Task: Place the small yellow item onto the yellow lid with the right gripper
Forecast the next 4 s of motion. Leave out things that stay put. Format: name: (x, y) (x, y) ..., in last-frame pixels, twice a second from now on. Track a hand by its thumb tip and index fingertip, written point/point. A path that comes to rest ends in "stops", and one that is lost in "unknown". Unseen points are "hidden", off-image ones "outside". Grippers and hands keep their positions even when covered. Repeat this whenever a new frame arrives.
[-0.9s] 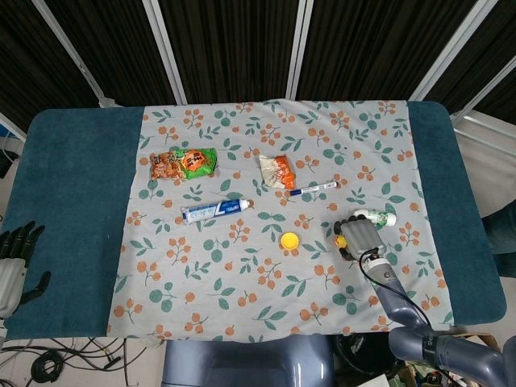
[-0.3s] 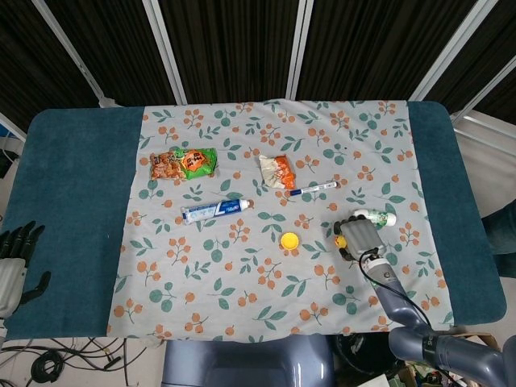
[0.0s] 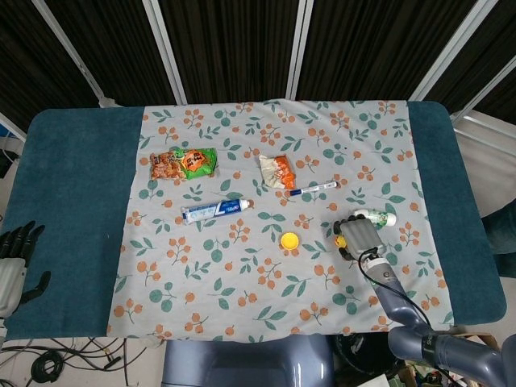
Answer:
small yellow toy duck: (342, 241) (342, 241) (336, 238) (312, 234) (295, 240) (289, 241) stops
right robot hand: (342, 248)/(338, 234) (342, 248)/(338, 235) (337, 244)/(332, 231) (314, 240)/(307, 227) (297, 246)/(289, 231) (293, 248)/(283, 230) (293, 248)/(280, 225) (305, 242)/(289, 211) (382, 256)/(372, 215)

